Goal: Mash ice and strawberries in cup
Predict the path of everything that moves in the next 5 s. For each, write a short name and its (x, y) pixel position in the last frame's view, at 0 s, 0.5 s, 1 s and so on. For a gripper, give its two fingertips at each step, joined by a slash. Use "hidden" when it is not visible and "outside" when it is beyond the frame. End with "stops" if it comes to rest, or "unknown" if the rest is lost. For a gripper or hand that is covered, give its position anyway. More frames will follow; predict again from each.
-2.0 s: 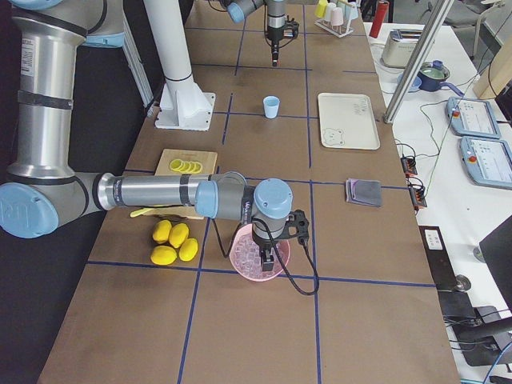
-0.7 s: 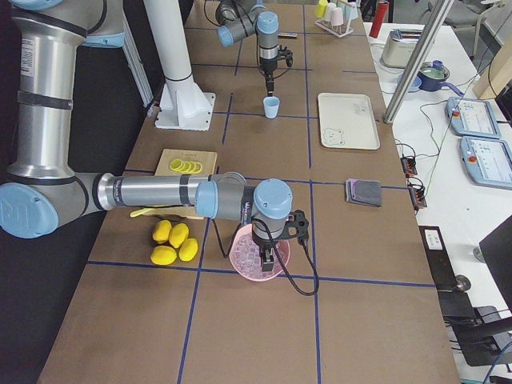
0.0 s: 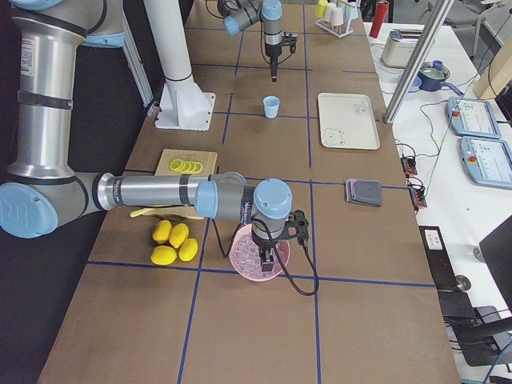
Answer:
metal muddler with black tip: (281, 34) (281, 34) (281, 34) (281, 34) (281, 34) (281, 34) (281, 34) (281, 34) (294, 34) (308, 34) (311, 38)
robot's left gripper: (273, 72)/(272, 83) (286, 41)/(284, 51) (292, 10)/(289, 18) (288, 1)/(287, 9) (288, 16)/(288, 22) (285, 27)/(284, 34) (284, 30)/(283, 38) (284, 34)/(283, 38) (288, 36)/(288, 38) (310, 35)/(308, 37) (326, 31)/(323, 32)

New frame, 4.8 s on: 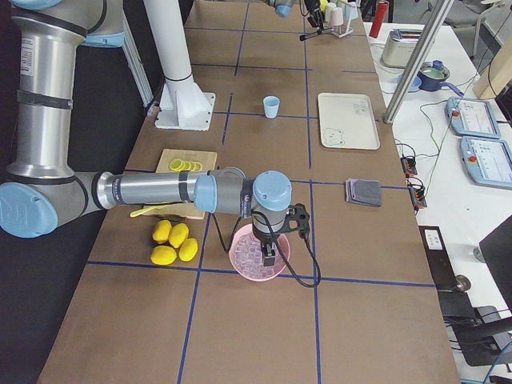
metal muddler with black tip: (316, 34) (305, 43) (295, 53) (285, 63) (280, 72) (276, 81) (273, 88) (276, 83) (279, 78) (283, 75) (288, 72)
robot's left gripper: (320, 34)/(318, 35) (328, 31)/(323, 32) (307, 48)/(301, 48) (288, 58)/(283, 58) (283, 68)/(277, 69) (277, 78)/(272, 78) (275, 84)/(269, 85) (274, 85)/(269, 86) (279, 76)/(273, 77) (290, 72)/(285, 73) (295, 74)/(290, 76)

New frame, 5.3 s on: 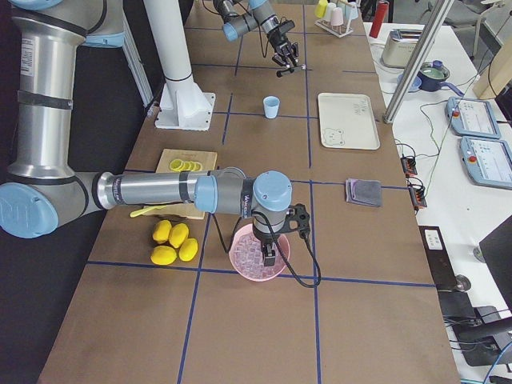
metal muddler with black tip: (291, 70) (293, 53) (295, 36) (296, 22) (290, 26) (284, 29) (281, 32) stops
robot's left gripper: (296, 70)/(292, 73) (295, 62)/(291, 66) (300, 41)/(297, 45) (299, 20)/(298, 24) (290, 22)/(289, 25) (286, 30)/(285, 32) (284, 32)/(283, 35) (284, 30)/(282, 37) (290, 17)/(288, 25) outside outside

